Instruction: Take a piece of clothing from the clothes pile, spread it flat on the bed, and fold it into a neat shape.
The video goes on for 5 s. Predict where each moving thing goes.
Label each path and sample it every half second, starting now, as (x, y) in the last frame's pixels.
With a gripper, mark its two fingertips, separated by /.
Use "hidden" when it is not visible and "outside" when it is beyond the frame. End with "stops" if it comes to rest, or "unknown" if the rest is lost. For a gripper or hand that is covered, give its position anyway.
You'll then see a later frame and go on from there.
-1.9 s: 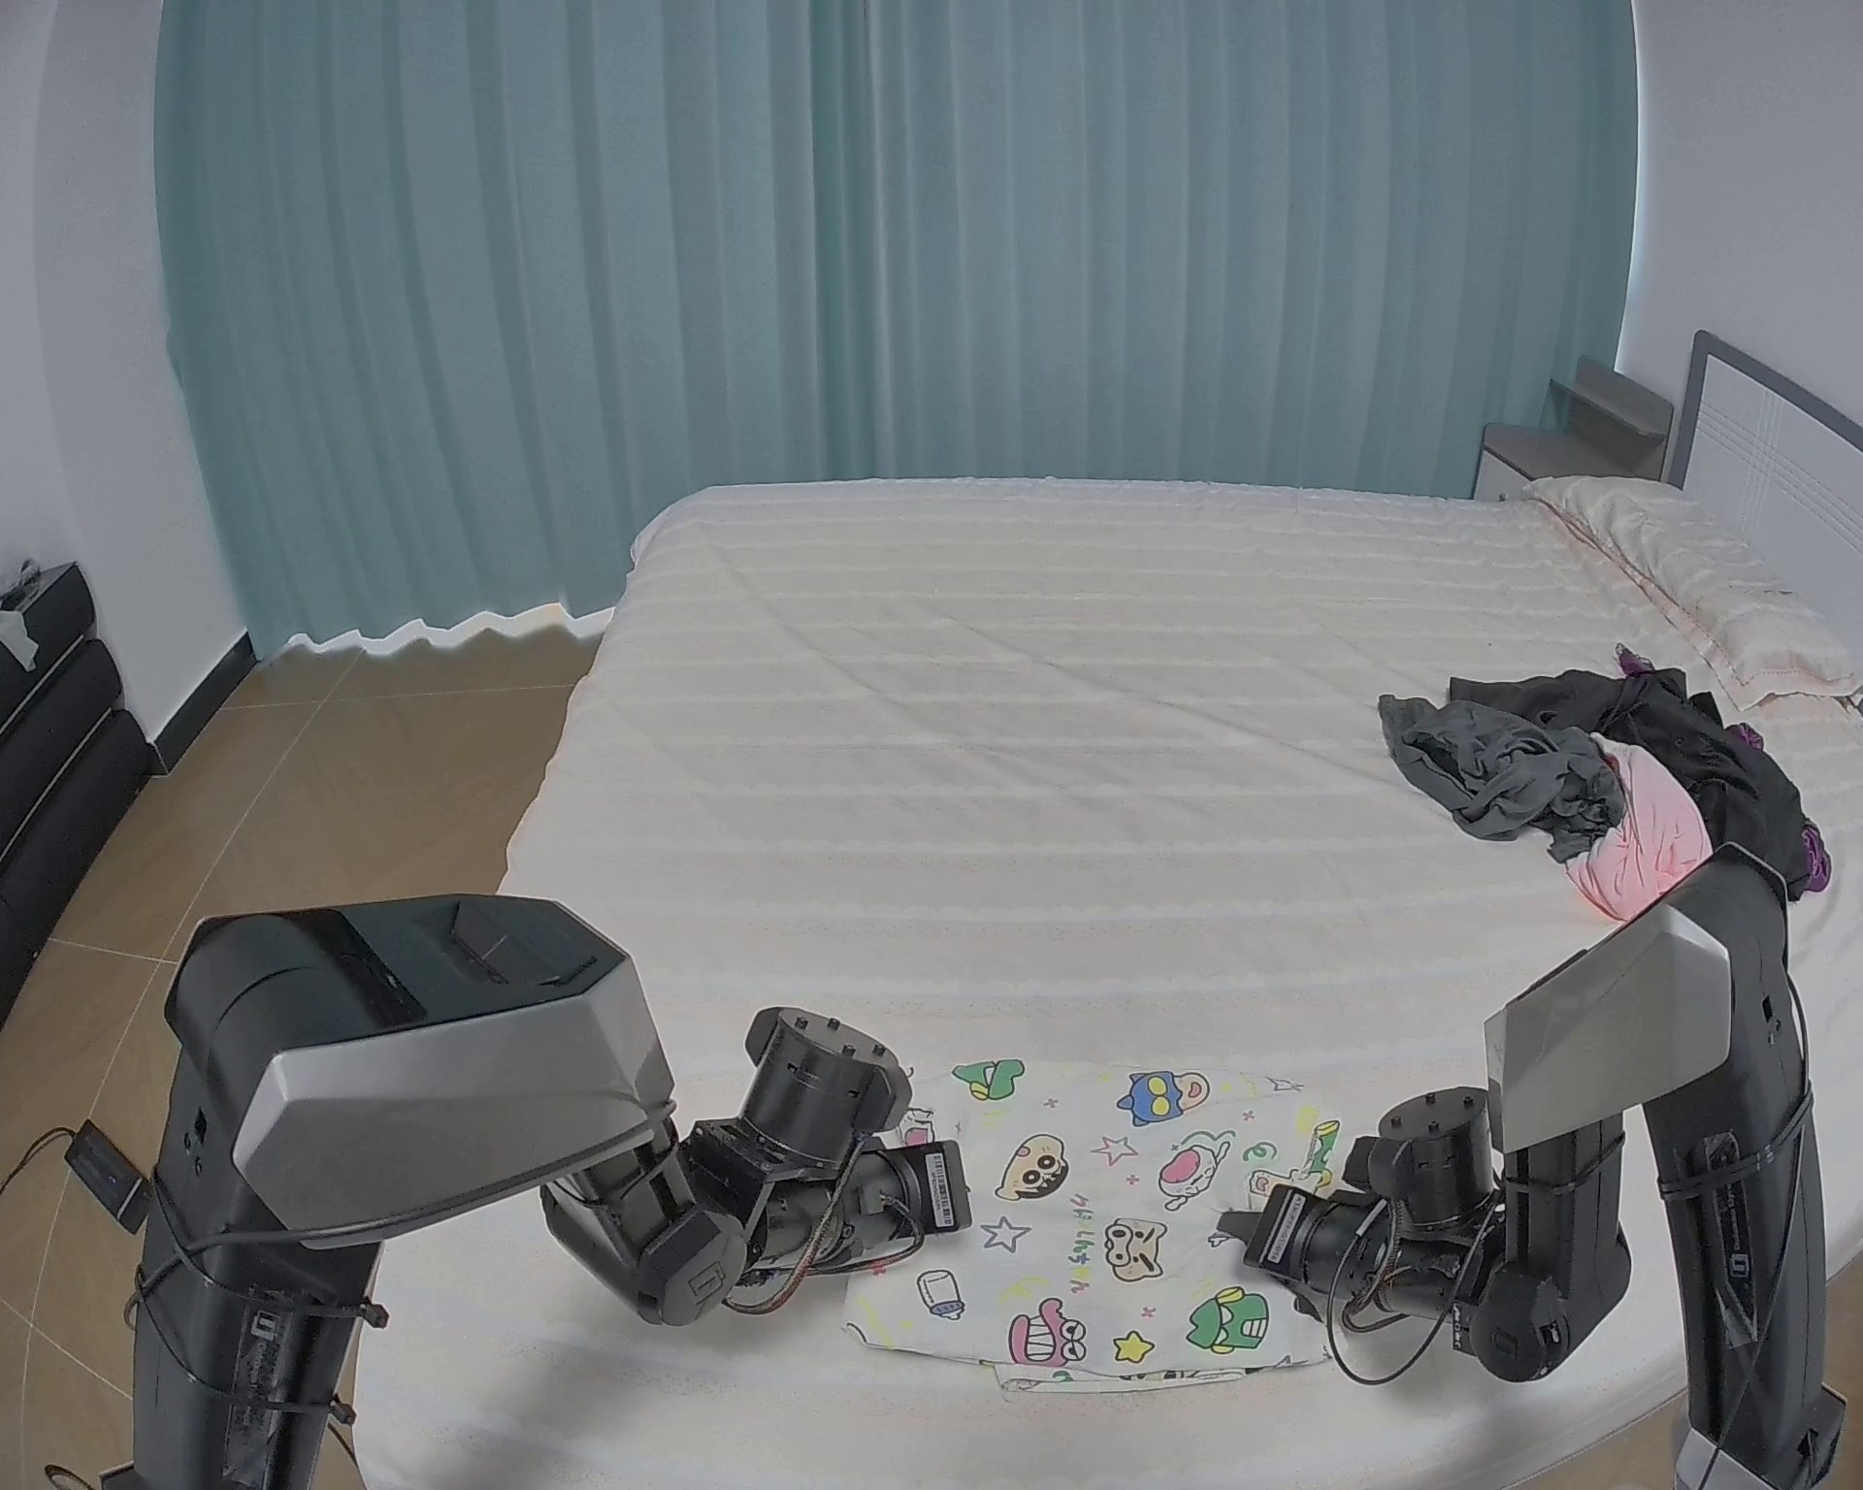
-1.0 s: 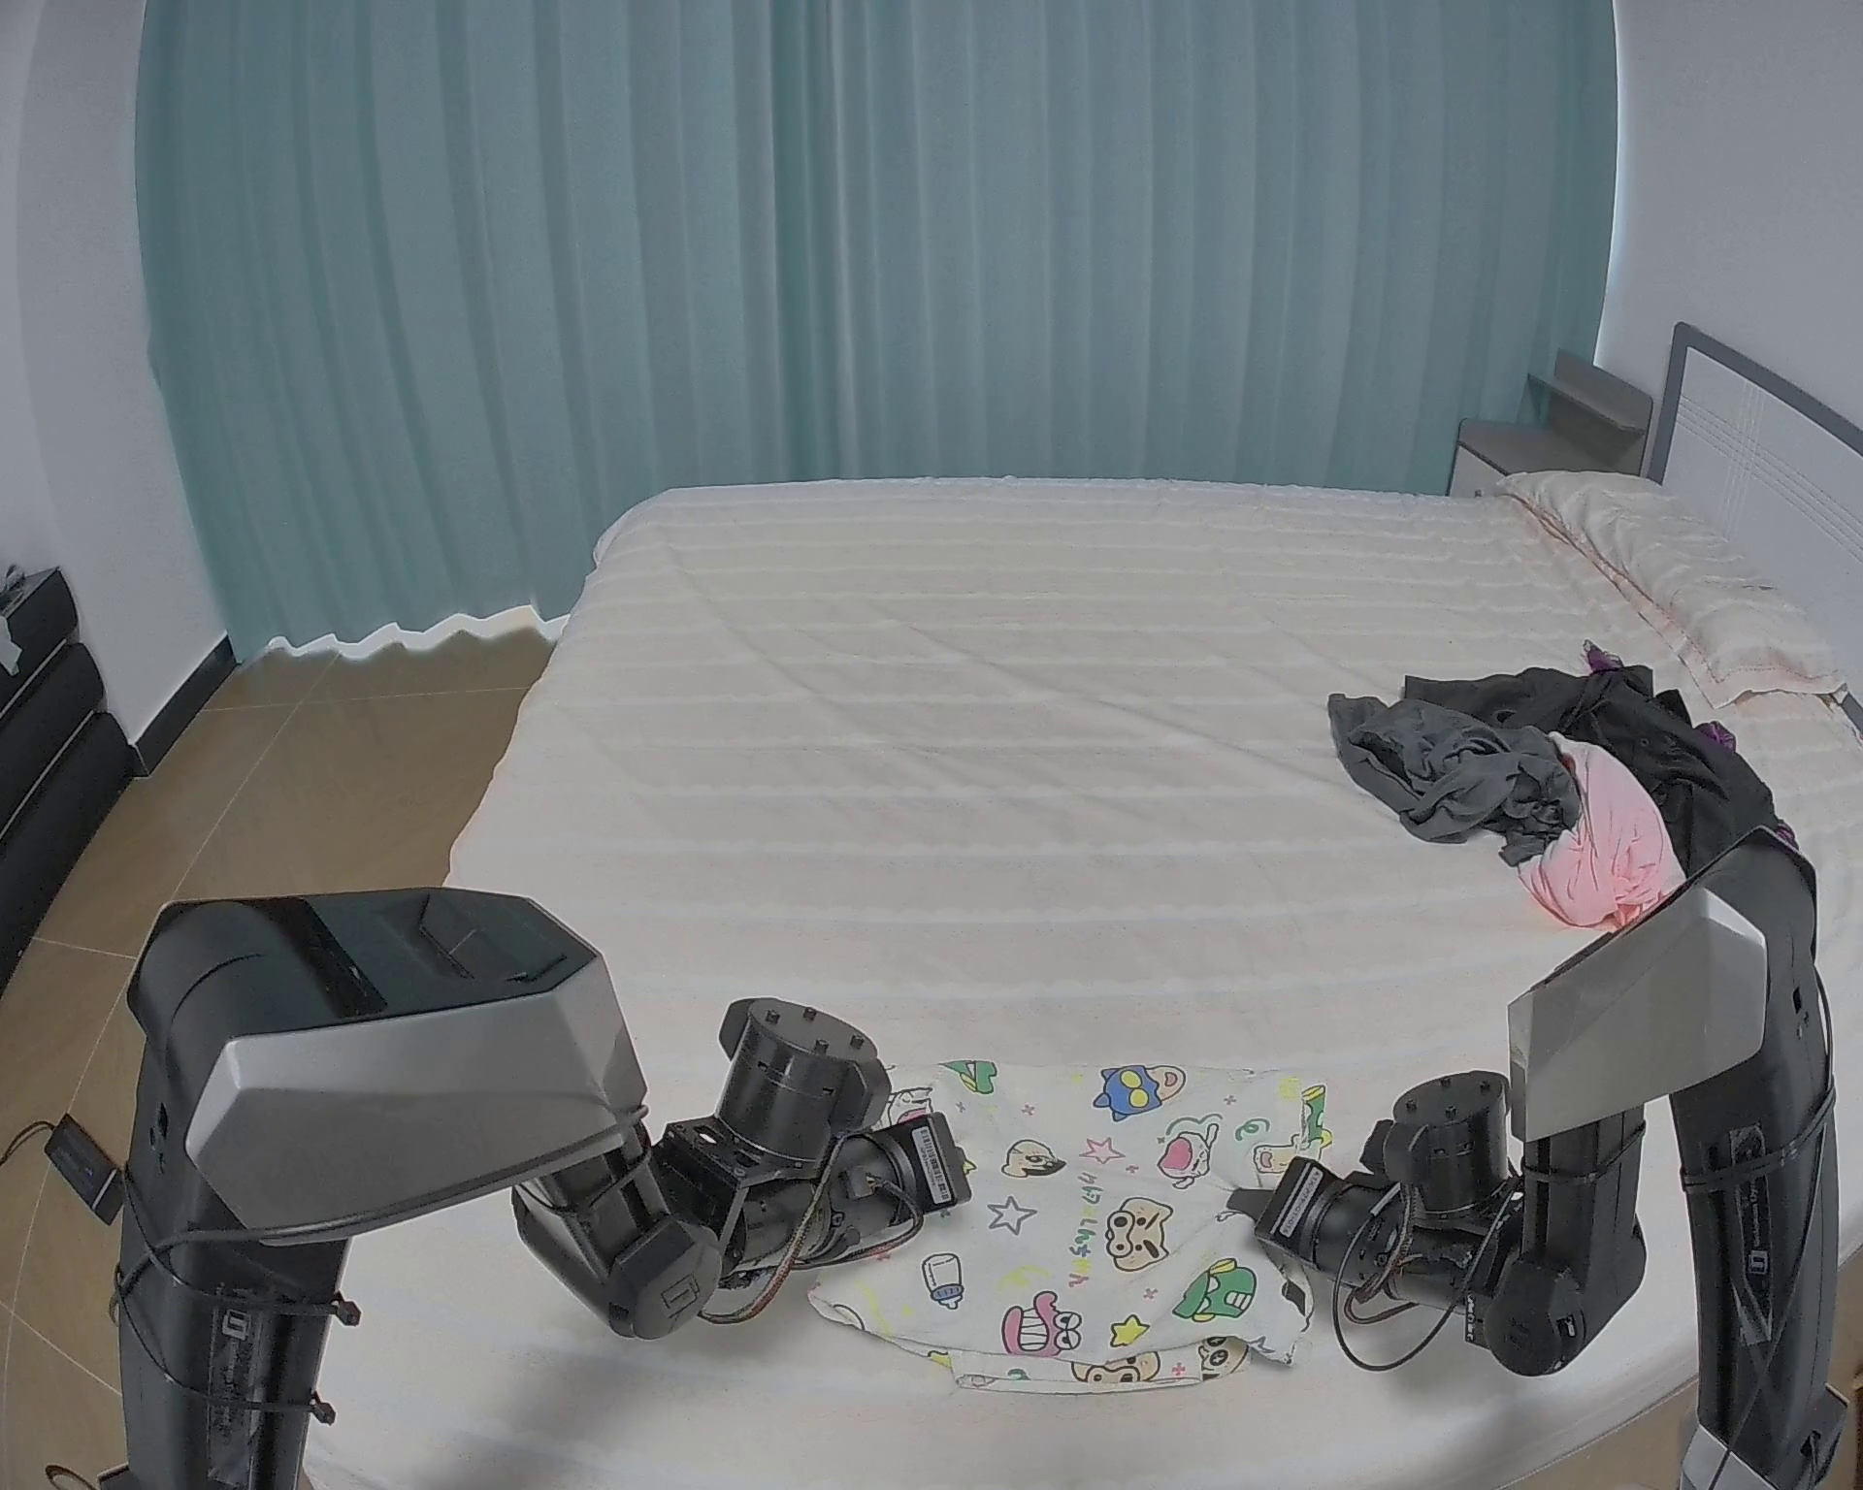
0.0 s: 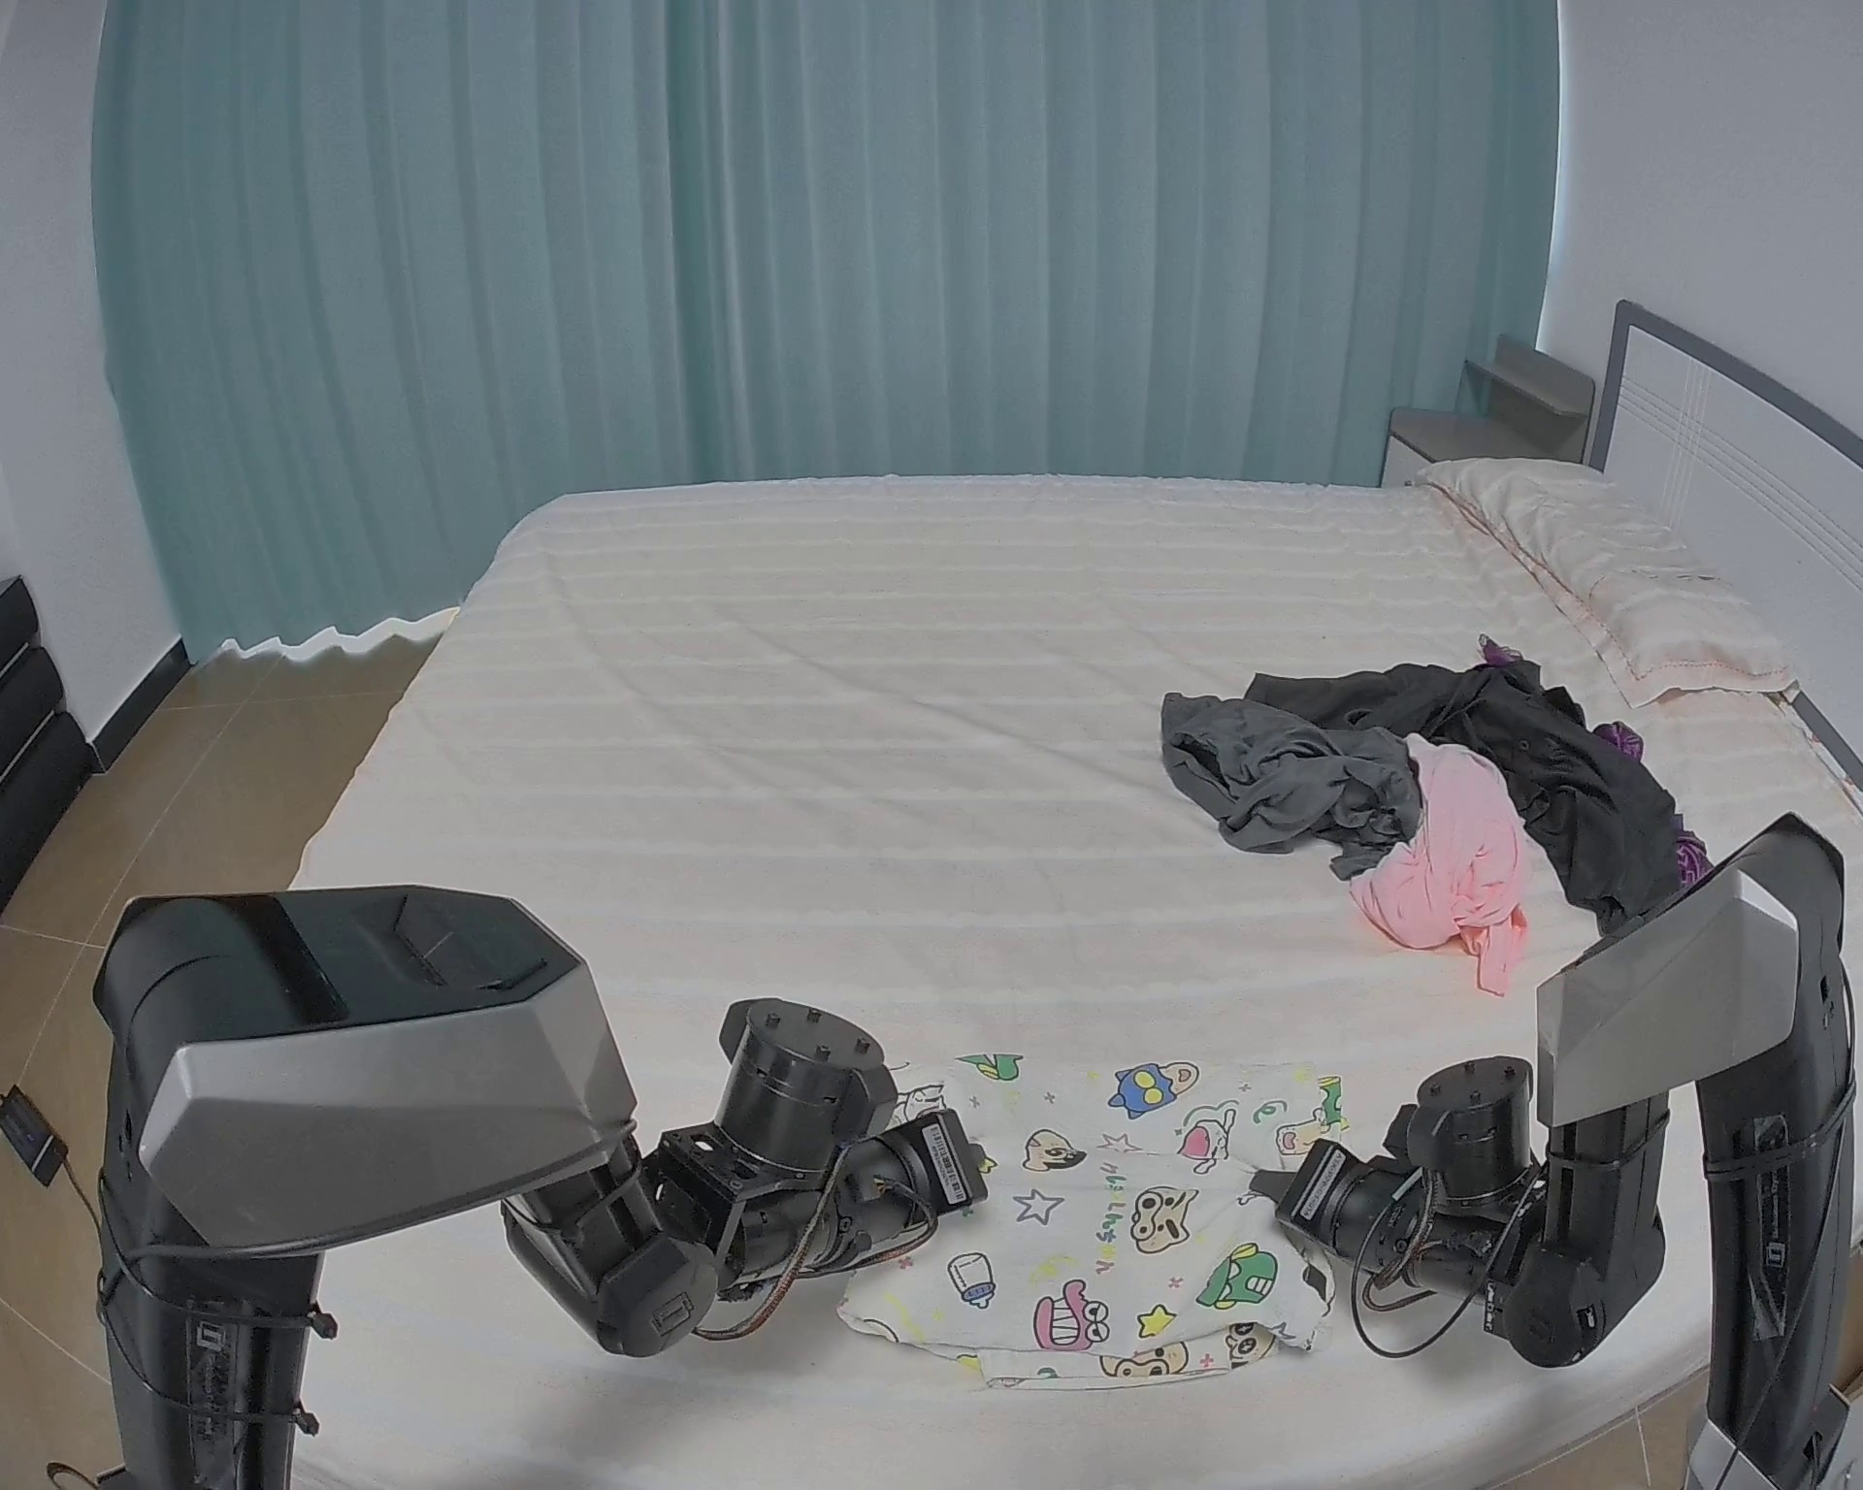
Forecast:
robot's left gripper: (959, 1155)/(966, 1153) (955, 1161)/(962, 1159) (889, 1186)/(933, 1177) (829, 1193)/(953, 1153) (833, 1167)/(946, 1109) stops
robot's right gripper: (1268, 1174)/(1273, 1178) (1277, 1166)/(1282, 1170) (1275, 1169)/(1291, 1181) (1263, 1217)/(1352, 1246) (1254, 1306)/(1334, 1312) (1310, 1325)/(1315, 1325) (1277, 1301)/(1363, 1299) (1288, 1068)/(1373, 1097) (1226, 1053)/(1311, 1086) (1277, 1061)/(1281, 1063) (1298, 1036)/(1302, 1038)

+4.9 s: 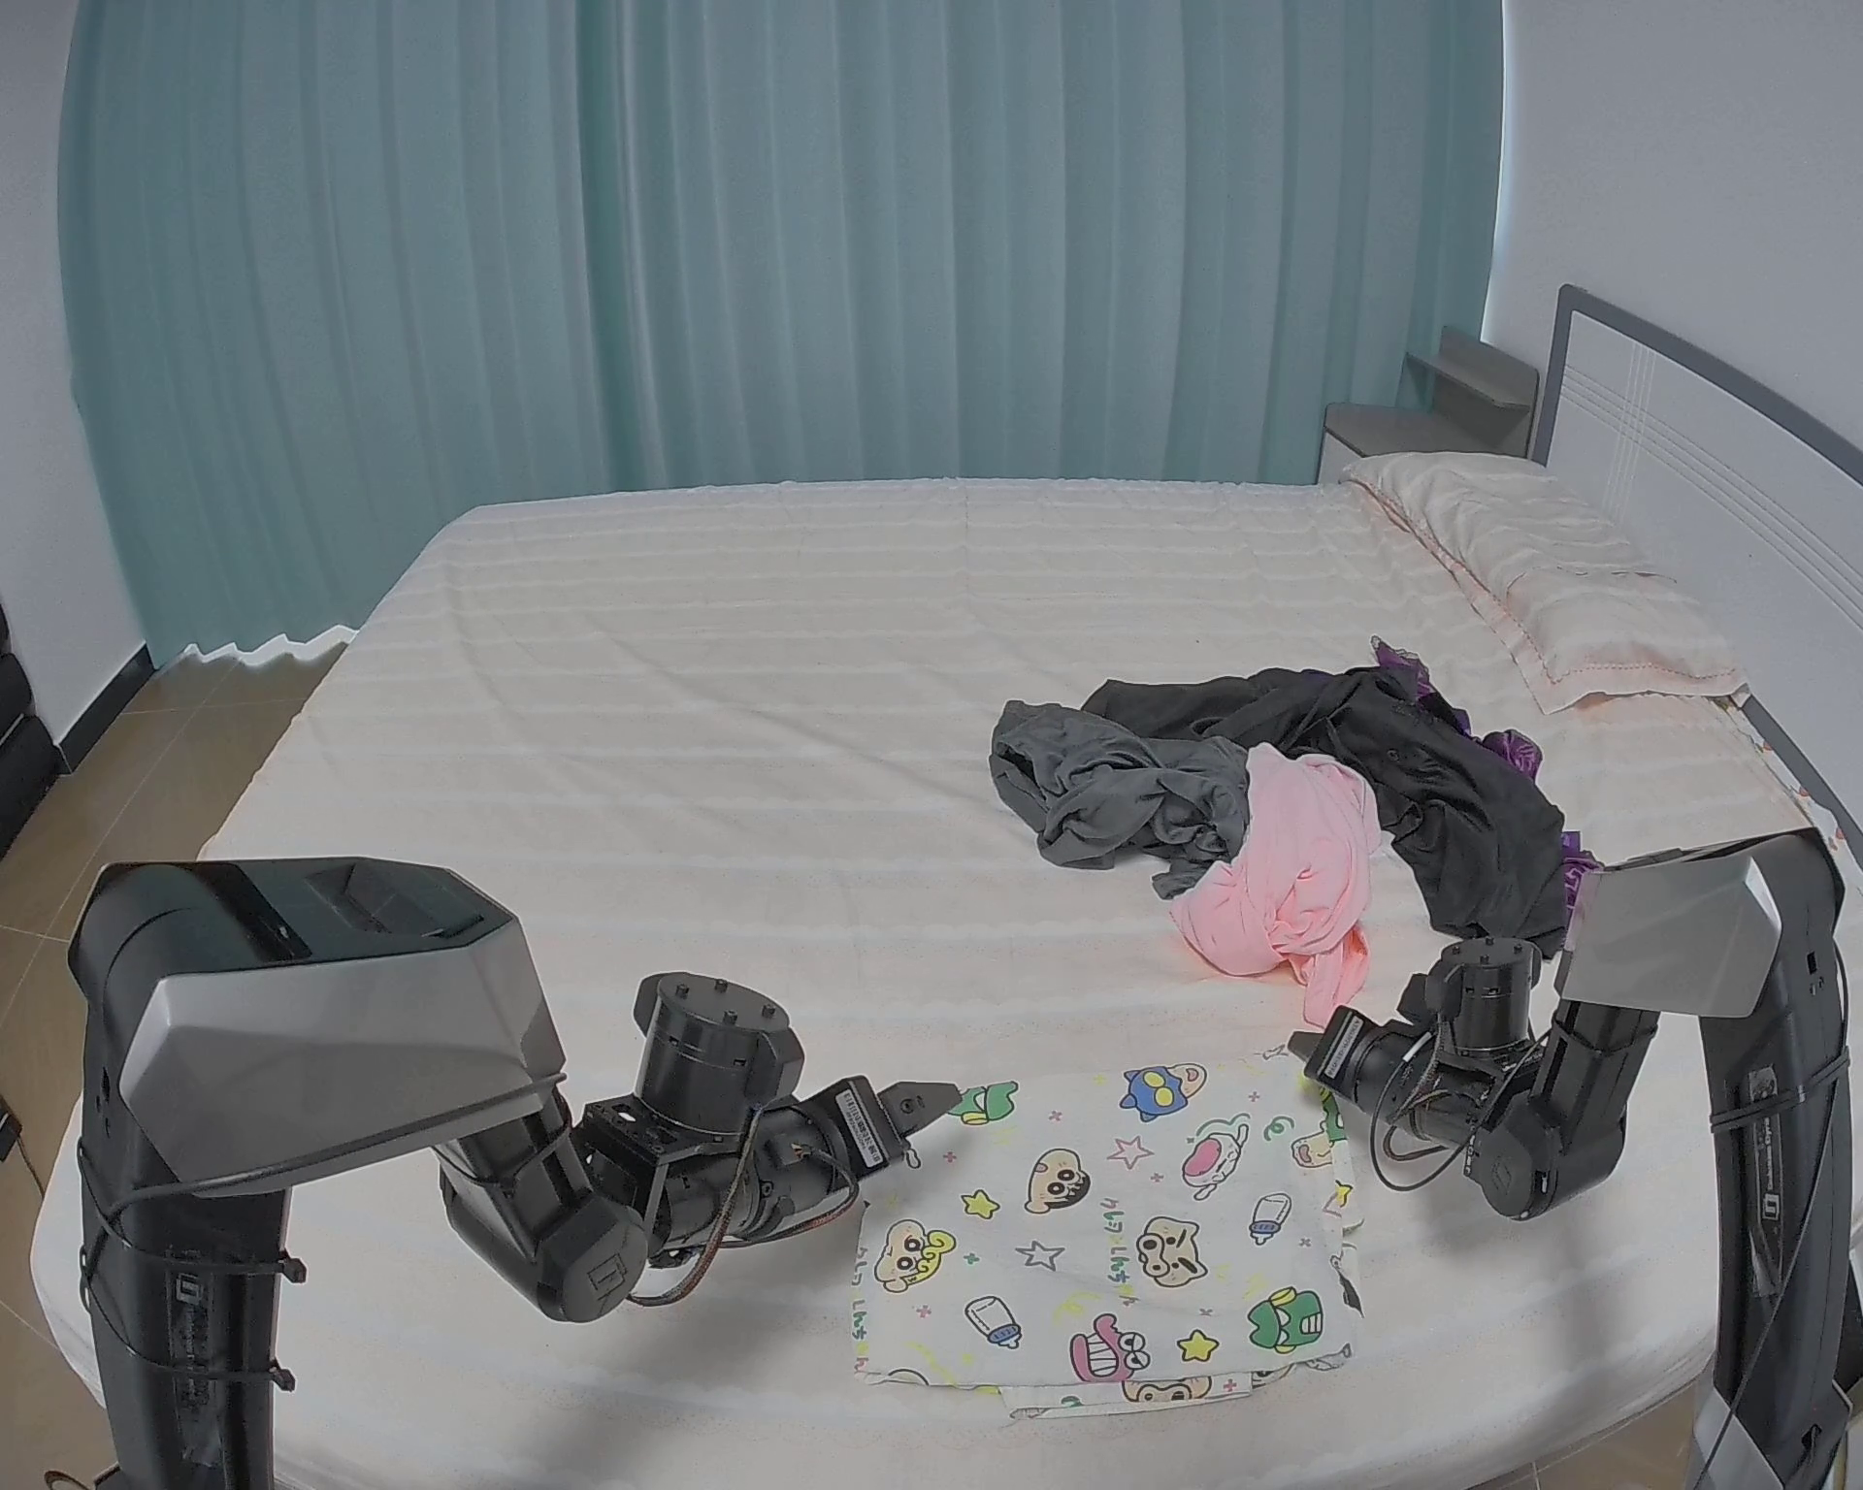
robot's left gripper: (835, 1156)/(948, 1098) (835, 1157)/(948, 1099) (837, 1154)/(950, 1096) (837, 1146)/(951, 1089) (847, 1131)/(959, 1073) (917, 1163)/(1032, 1099) (921, 1217)/(1049, 1172) (918, 1215)/(1048, 1174) (726, 1008)/(840, 944) (412, 862)/(518, 772) (199, 900)/(301, 826)
robot's right gripper: (1296, 1036)/(1300, 1038) (1286, 1026)/(1318, 1048) (1244, 1029)/(1309, 1071) (1290, 1035)/(1293, 1037) (1295, 1024)/(1305, 1031) (1275, 991)/(1343, 1047) (1276, 1000)/(1344, 1056) (1283, 999)/(1351, 1055) (1407, 917)/(1476, 984) (1623, 884)/(1680, 962) (1750, 1066)/(1809, 1091)

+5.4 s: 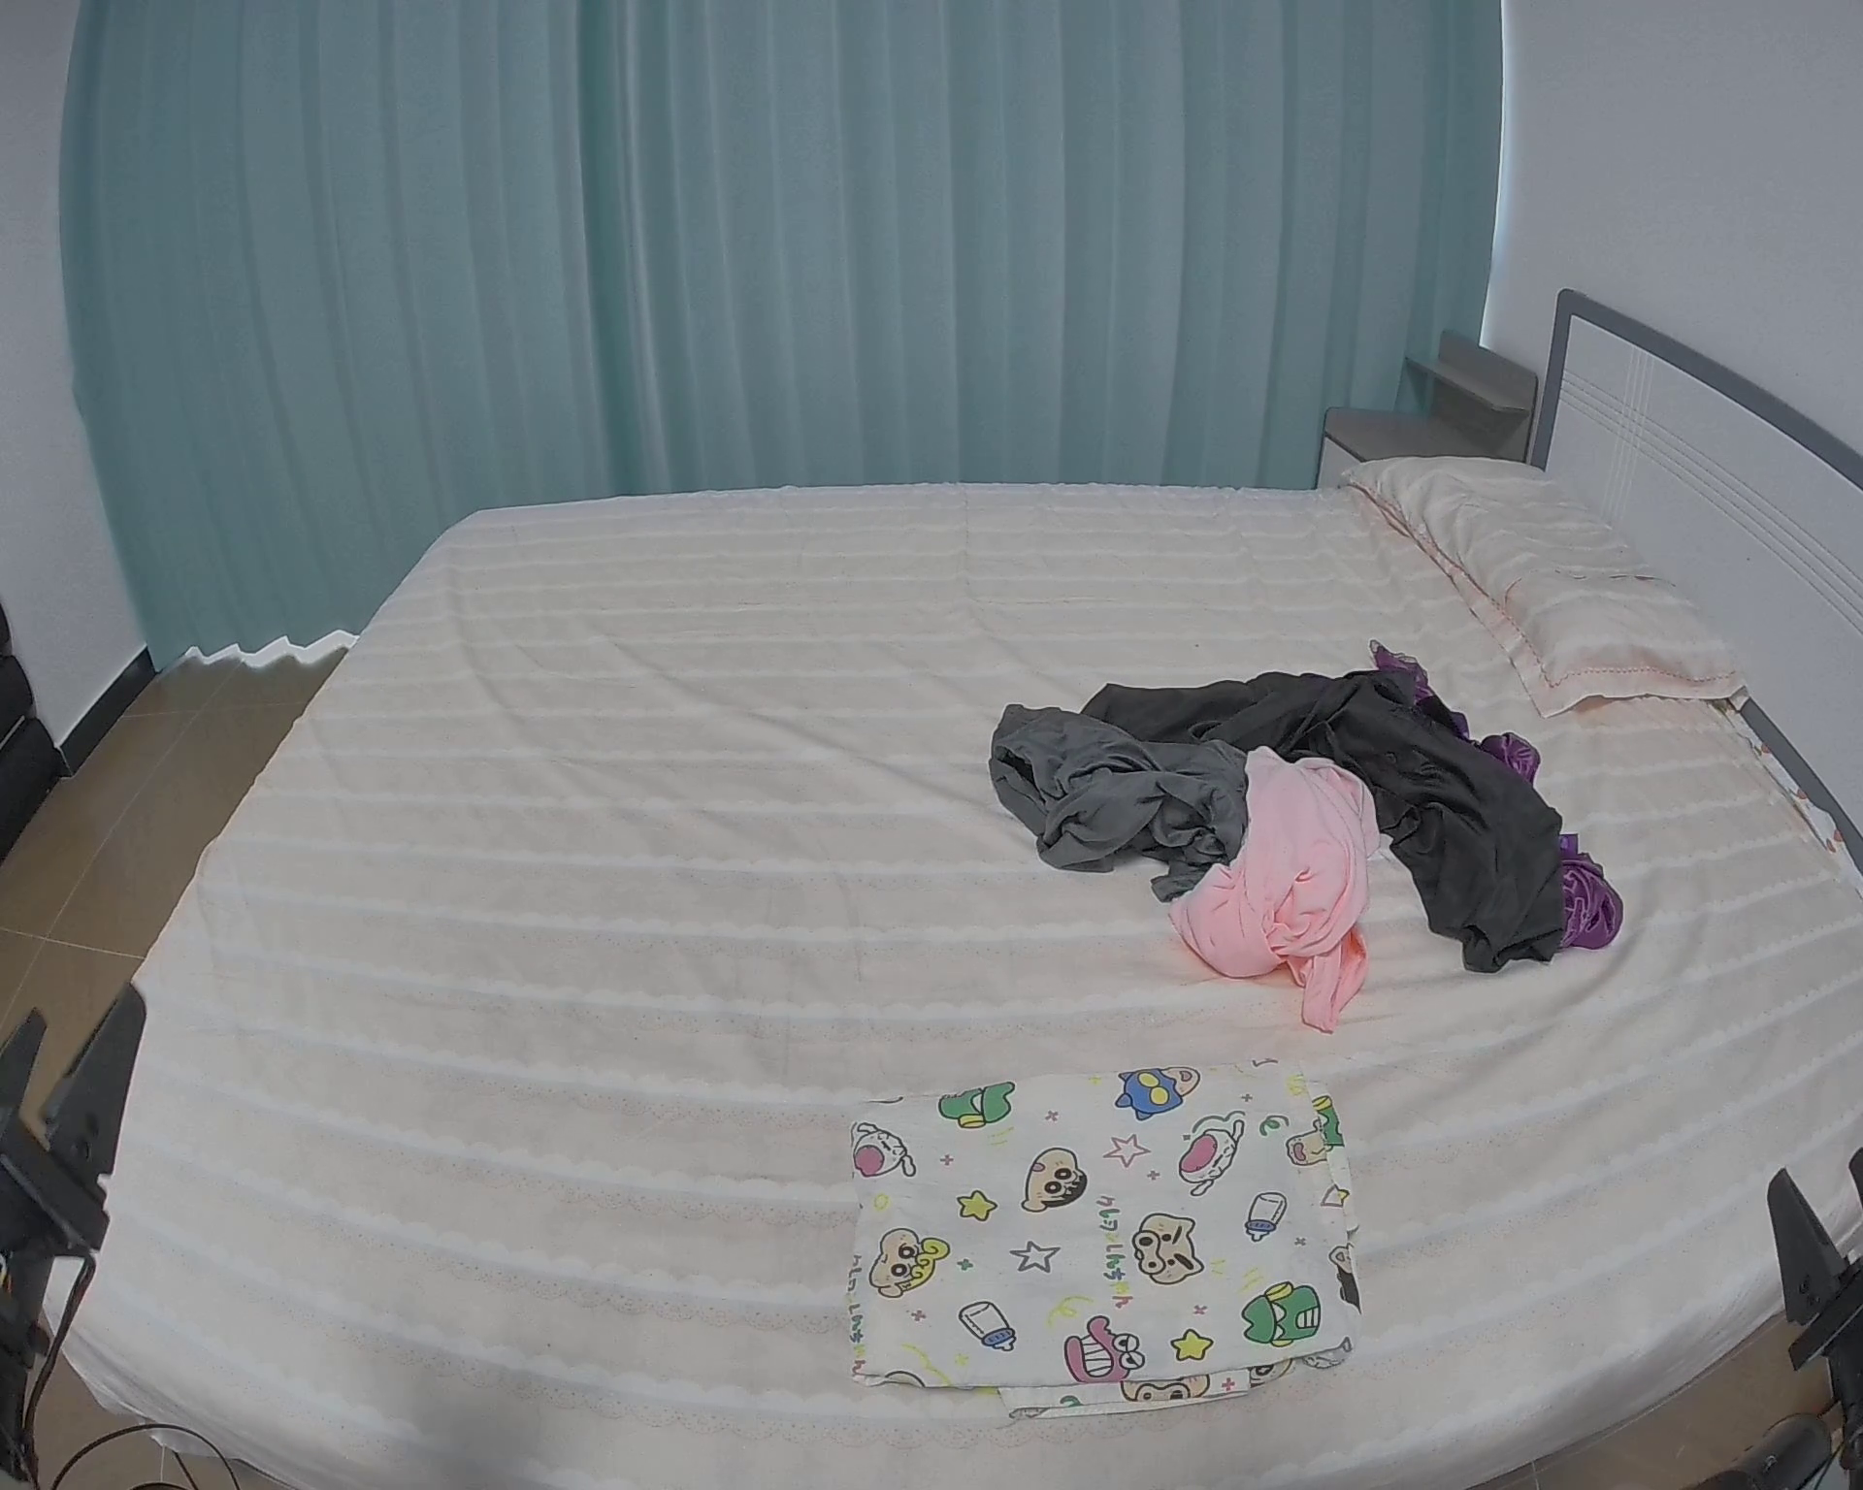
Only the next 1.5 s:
robot's left gripper: (29, 1046)/(124, 1032) (12, 1213)/(125, 1235) (93, 1241)/(228, 1319) (93, 1242)/(227, 1318)
robot's right gripper: (1780, 1184)/(1858, 1161) (1760, 1246)/outside (1768, 1237)/outside (1779, 1224)/outside

